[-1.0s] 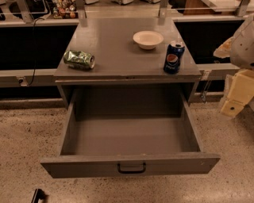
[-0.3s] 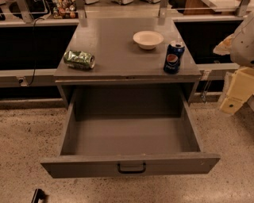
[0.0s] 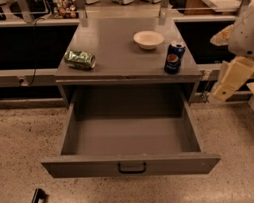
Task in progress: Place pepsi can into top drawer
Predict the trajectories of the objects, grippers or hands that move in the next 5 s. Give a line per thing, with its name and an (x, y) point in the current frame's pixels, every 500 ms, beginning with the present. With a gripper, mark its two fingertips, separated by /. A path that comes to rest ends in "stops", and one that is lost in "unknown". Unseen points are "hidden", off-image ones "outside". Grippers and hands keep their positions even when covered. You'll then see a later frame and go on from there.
blue pepsi can: (174, 58) (174, 58) (174, 58) (174, 58) (174, 58) (173, 58) (169, 59) (168, 58) (167, 58) (166, 56) (169, 52)
robot gripper with yellow fingers: (212, 101)/(211, 41) (189, 77)/(198, 29) (164, 59)/(184, 24) (159, 55)/(183, 25) (161, 54)/(186, 29) (164, 54)/(185, 36) (166, 56)/(175, 48) (162, 59)/(169, 52) (161, 60)/(167, 53) (162, 57)/(168, 51) (169, 52)/(174, 45)

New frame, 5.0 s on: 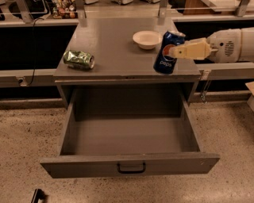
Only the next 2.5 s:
blue pepsi can: (169, 52) (166, 74) (163, 95) (160, 113) (160, 124) (159, 126)
robot gripper with yellow fingers: (169, 52)/(174, 45) (165, 76)/(171, 66) (161, 99)/(167, 86) (159, 119)/(164, 103) (159, 130)/(164, 115) (158, 131)/(164, 115)

